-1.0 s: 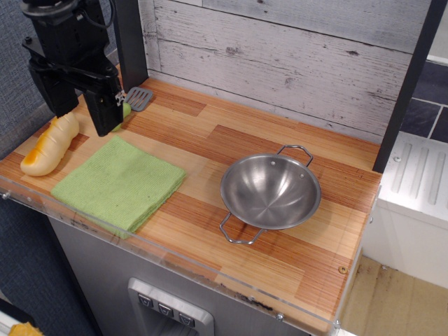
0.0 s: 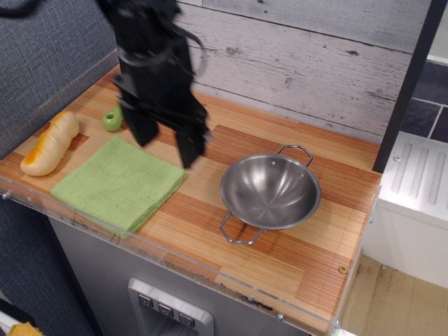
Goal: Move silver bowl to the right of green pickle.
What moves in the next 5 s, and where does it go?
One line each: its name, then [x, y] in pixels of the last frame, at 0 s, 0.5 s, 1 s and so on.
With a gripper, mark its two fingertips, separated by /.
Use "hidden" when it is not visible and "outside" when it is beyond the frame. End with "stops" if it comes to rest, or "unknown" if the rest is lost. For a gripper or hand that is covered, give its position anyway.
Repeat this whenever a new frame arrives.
silver two-handled bowl: [270, 192] [270, 192] [270, 192] [271, 206] [264, 197] [240, 143] [193, 99] [182, 109] [177, 115] stops
black robot gripper: [148, 141]/[190, 163] [181, 163]/[213, 181] [215, 186]/[235, 199] [222, 191]/[232, 198] [224, 166]/[232, 171] [201, 118]/[209, 123] [158, 81]/[165, 85] [145, 100]/[152, 103] [135, 113]/[149, 116] [107, 64]/[144, 72] [103, 73]/[139, 86]

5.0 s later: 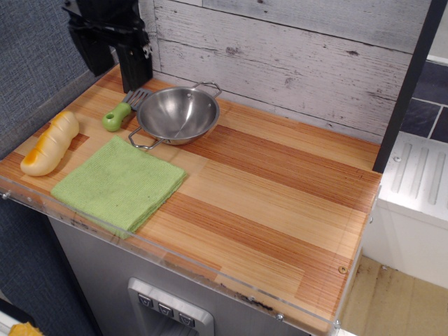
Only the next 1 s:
black robot gripper: [103, 73]/[139, 86] [102, 77]/[138, 95] [102, 77]/[138, 95]

